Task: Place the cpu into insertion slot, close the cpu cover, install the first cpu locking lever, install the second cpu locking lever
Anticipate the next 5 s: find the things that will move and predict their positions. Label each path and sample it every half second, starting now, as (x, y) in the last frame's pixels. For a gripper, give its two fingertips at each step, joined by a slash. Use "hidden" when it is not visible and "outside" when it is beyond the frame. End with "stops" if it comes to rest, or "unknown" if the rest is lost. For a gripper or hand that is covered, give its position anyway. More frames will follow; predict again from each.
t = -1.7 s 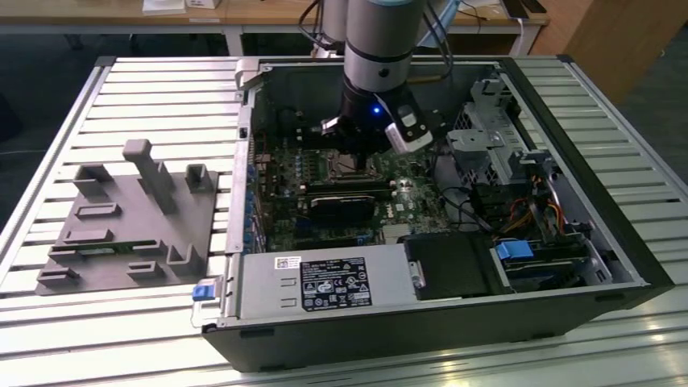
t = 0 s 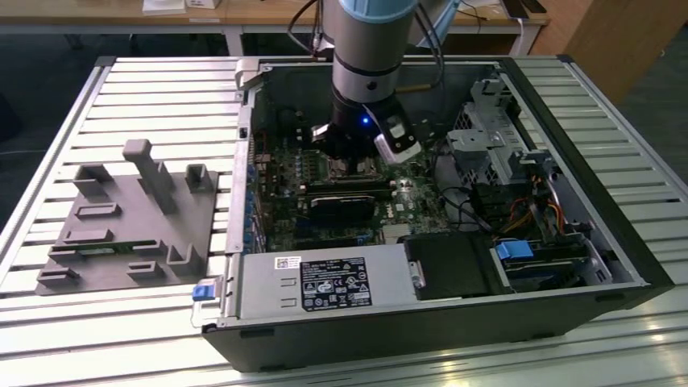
gripper: (351, 176)/(351, 176) (350, 178)/(350, 178) (348, 179)/(348, 179) (347, 182)/(346, 182) (346, 184)/(346, 184) (345, 186)/(345, 186) (340, 185)/(340, 185) stops

